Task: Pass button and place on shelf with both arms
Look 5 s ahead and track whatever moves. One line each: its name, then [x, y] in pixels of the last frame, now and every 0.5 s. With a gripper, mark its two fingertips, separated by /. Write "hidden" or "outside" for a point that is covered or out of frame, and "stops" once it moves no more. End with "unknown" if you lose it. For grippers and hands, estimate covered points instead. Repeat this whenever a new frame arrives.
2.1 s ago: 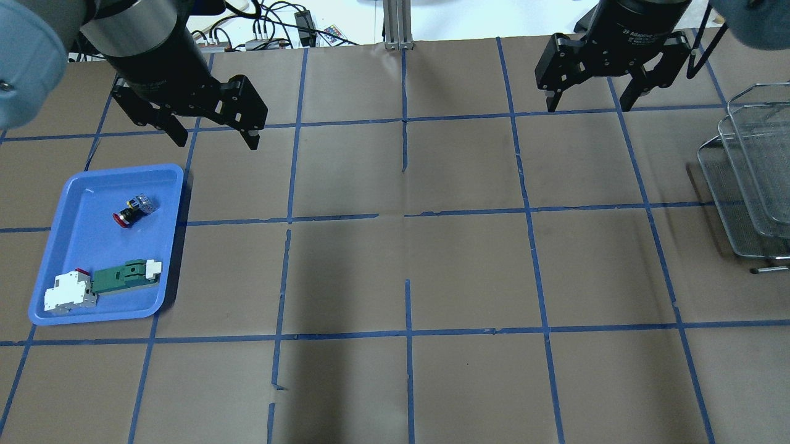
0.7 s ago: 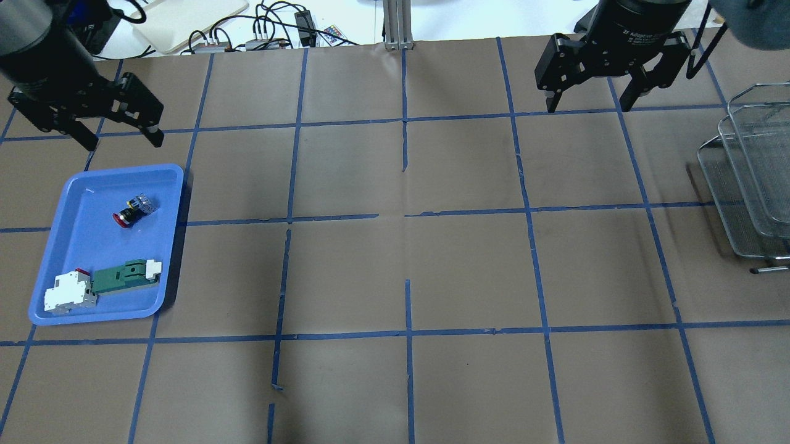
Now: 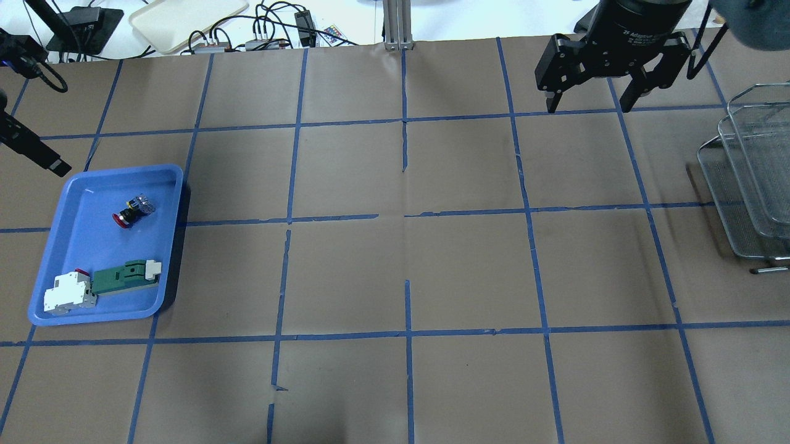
red push button: [133, 211] [133, 211] [133, 211] [133, 211] [127, 203] [121, 194] [128, 172] [226, 136] [322, 107] [400, 80] [446, 70]
robot's left gripper: [33, 147]/[67, 170] [62, 161]/[81, 192] [100, 189]/[114, 219] [113, 200]/[124, 227] [122, 214]/[127, 226] [111, 200]/[116, 213] [116, 175]/[119, 188] [207, 139]/[206, 154] [319, 113]/[318, 131] [386, 81]/[386, 103] [459, 71]/[459, 97]
robot's right gripper: [554, 109]/[621, 108] [553, 109]/[621, 108] [553, 109]/[621, 108] [553, 109]/[621, 108] [553, 109]/[621, 108] [553, 107]/[620, 105] [560, 92]/[627, 89] [574, 78]/[640, 74] [595, 55]/[646, 41] [585, 54]/[610, 20] [562, 106]/[565, 56]

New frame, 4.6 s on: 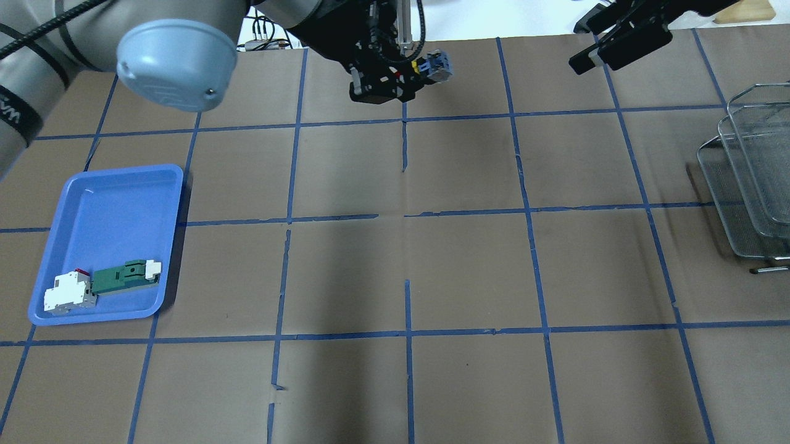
red push button: [422, 72] [456, 69] [488, 66] [489, 65] [490, 63] [490, 61] [490, 60] [490, 60] [489, 67] [488, 73] [509, 70]
robot's left gripper: [413, 75]/[412, 97] [466, 73]/[465, 98] [472, 69]/[472, 95] [474, 67]/[473, 94] [475, 66]/[474, 93] [474, 66]/[474, 93] [474, 65]/[474, 92] [474, 65]/[474, 93] [474, 66]/[474, 91] [470, 66]/[470, 97] [411, 69]/[421, 130]
robot's right gripper: [573, 67]/[590, 29] [563, 118]/[562, 63] [571, 131]/[558, 63] [558, 109]/[549, 37] [539, 96]/[536, 23] [523, 103]/[520, 31] [508, 113]/[502, 44] [499, 110]/[493, 43] [491, 84]/[488, 55] [491, 82]/[489, 56] [506, 82]/[503, 57]

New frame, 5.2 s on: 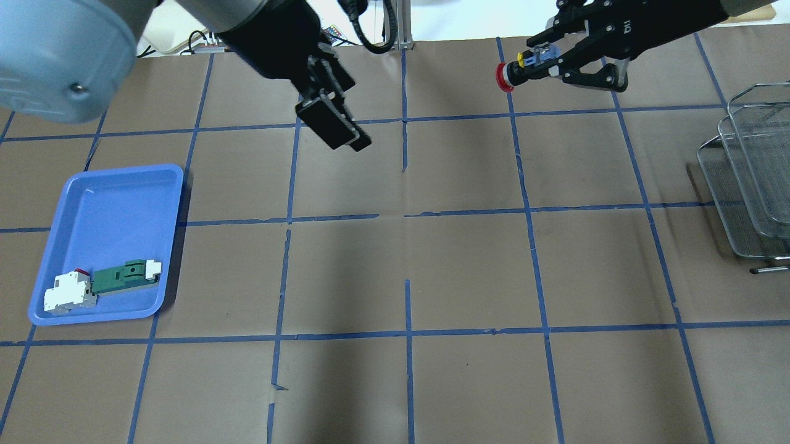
red push button: [528, 67] [683, 62] [748, 86] [789, 106] hidden hidden hidden hidden hidden hidden hidden
robot's left gripper: [349, 92]/[365, 145] [189, 135]/[221, 161] [132, 146]/[185, 150] [136, 153]/[199, 154] [154, 152]/[217, 155] stops
robot's right gripper: [533, 74]/[531, 49] [686, 60]/[689, 38] outside outside outside outside outside outside [674, 85]/[718, 59] [568, 109]/[627, 91] [580, 116]/[651, 110]

